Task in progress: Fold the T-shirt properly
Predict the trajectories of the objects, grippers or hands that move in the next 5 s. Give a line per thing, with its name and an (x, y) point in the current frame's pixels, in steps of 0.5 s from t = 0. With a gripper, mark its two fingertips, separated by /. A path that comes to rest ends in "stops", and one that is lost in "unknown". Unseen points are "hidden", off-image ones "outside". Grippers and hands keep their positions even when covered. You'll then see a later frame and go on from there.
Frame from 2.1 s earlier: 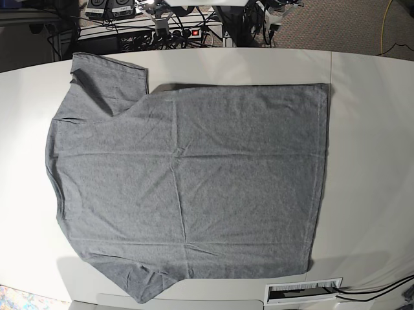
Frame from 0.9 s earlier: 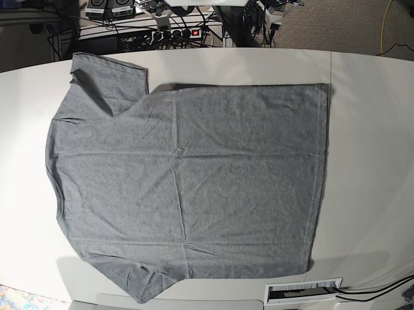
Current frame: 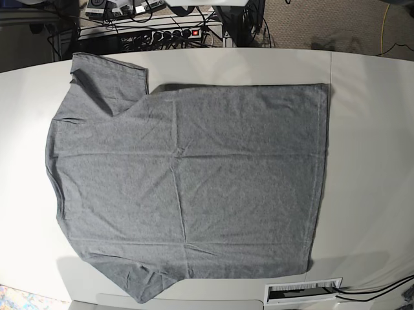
robot's left gripper: outside outside outside outside (302, 17)/(301, 16) (310, 65)/(309, 65) (303, 71)/(301, 69) (310, 76)/(305, 67) (315, 85)/(310, 77) (311, 93)/(307, 81) (315, 105)/(311, 94)
robot's right gripper: outside outside (91, 0)/(91, 0) (76, 25)/(76, 26) (76, 40)/(76, 40) (72, 74)/(72, 74) (86, 62)/(86, 63) (79, 72)/(79, 72) (89, 54)/(87, 56) (81, 58)/(80, 61) (71, 66)/(70, 69)

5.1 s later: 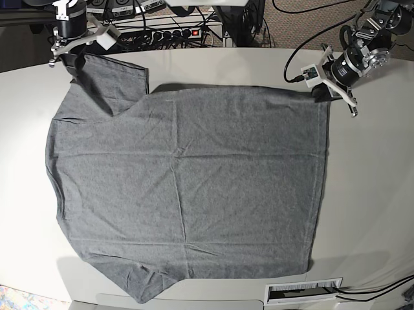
grey T-shirt: (186, 177) (188, 174) (190, 172) (190, 172) (190, 171) (190, 166) (205, 145) (217, 133) (219, 150) (219, 165) (218, 166)
robot's left gripper: (315, 100)/(314, 96) (314, 83)/(314, 82) (314, 79)/(313, 78) (313, 79)/(313, 78) (313, 79)/(312, 78) (310, 74)/(310, 72) (327, 49)/(327, 47) (336, 64)/(336, 63) (336, 108)/(336, 107) (354, 125)/(353, 124) (360, 127)/(360, 126)
robot's right gripper: (68, 69)/(66, 71) (77, 49)/(75, 52) (83, 42)/(76, 55) (90, 47)/(83, 61) (80, 49)/(78, 54) (79, 44)/(79, 45) (80, 24)/(80, 25) (78, 54)/(78, 55) (61, 98)/(60, 99) (48, 127)/(48, 127) (43, 142)/(42, 142)

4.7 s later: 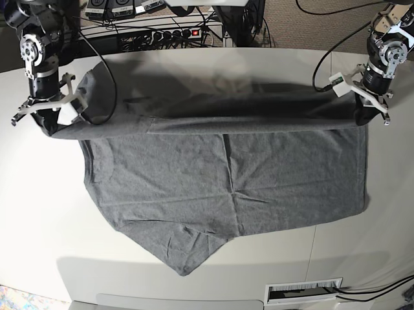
robot's left gripper: (358, 126)/(357, 125) (361, 134)/(360, 133) (364, 132)/(364, 131) (369, 146)/(369, 145) (374, 147)/(373, 146) (378, 147)/(376, 143) (372, 154)/(366, 147) (343, 129)/(343, 129) (337, 123)/(336, 122) stops
robot's right gripper: (42, 131)/(42, 132) (58, 140)/(57, 141) (64, 154)/(63, 154) (69, 163)/(69, 164) (71, 171)/(70, 172) (67, 172)/(61, 175) (69, 150)/(60, 156) (127, 132)/(118, 139) (141, 123)/(132, 130) (138, 125)/(129, 132) (132, 125)/(131, 126)

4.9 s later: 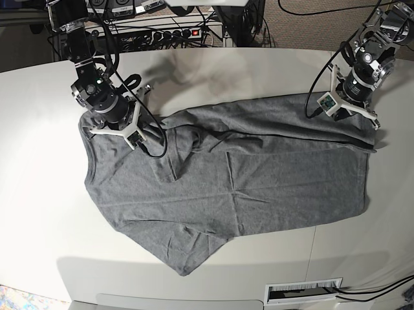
grey T-shirt: (221, 171) (220, 173) (219, 174) (217, 172) (216, 169) (216, 169) (216, 169) (216, 169) (218, 164) (220, 161) (220, 160)
robot's left gripper: (335, 123)/(335, 122) (338, 121)/(337, 120) (338, 116)/(337, 115) (336, 112)/(336, 112) (336, 111)/(336, 111) (338, 113)/(338, 113) (324, 129)/(324, 128) (325, 118)/(325, 117) (324, 102)/(324, 101) (326, 92)/(325, 91) (326, 92)/(325, 91)
robot's right gripper: (133, 124)/(132, 125) (115, 143)/(114, 144) (86, 155)/(85, 155) (63, 174)/(57, 177) (81, 171)/(73, 175) (102, 148)/(102, 149) (94, 144)/(93, 144) (91, 133)/(91, 134) (79, 116)/(79, 116) (79, 112)/(78, 112) (65, 142)/(65, 142)

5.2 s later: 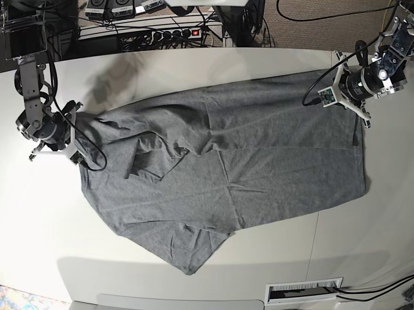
grey T-shirt: (220, 160) (220, 160) (220, 160) (215, 155) (213, 147) (212, 139) (212, 133) stops
robot's left gripper: (325, 92)/(325, 91) (326, 93)/(326, 92) (326, 93)/(325, 92) (325, 91)/(324, 90) (323, 79)/(322, 79) (324, 79)/(324, 78) (328, 93)/(328, 92) (341, 156)/(341, 155) (365, 188)/(358, 184) (367, 177)/(357, 173) (346, 177)/(336, 174)
robot's right gripper: (63, 136)/(63, 136) (80, 148)/(80, 148) (73, 133)/(73, 134) (62, 121)/(62, 121) (60, 100)/(60, 100) (69, 92)/(69, 92) (58, 106)/(57, 107) (64, 118)/(64, 118) (65, 132)/(60, 136) (64, 136)/(59, 140) (64, 136)/(59, 141)

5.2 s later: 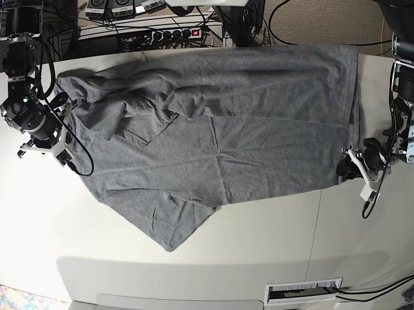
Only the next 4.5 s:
robot's left gripper: (344, 178)/(338, 175) (357, 188)/(346, 183) (365, 187)/(354, 181) (358, 181)/(346, 176) (341, 177)/(340, 176) (339, 172)/(338, 171) (344, 171)/(343, 171) (346, 171)/(345, 170) (348, 171)/(347, 170) (349, 176)/(348, 175)
robot's right gripper: (64, 136)/(59, 140) (64, 136)/(59, 141) (64, 136)/(59, 141) (64, 136)/(59, 141) (66, 142)/(61, 147) (69, 186)/(61, 189) (93, 201)/(83, 206) (103, 193)/(93, 198) (99, 187)/(98, 187) (80, 190)/(79, 190)

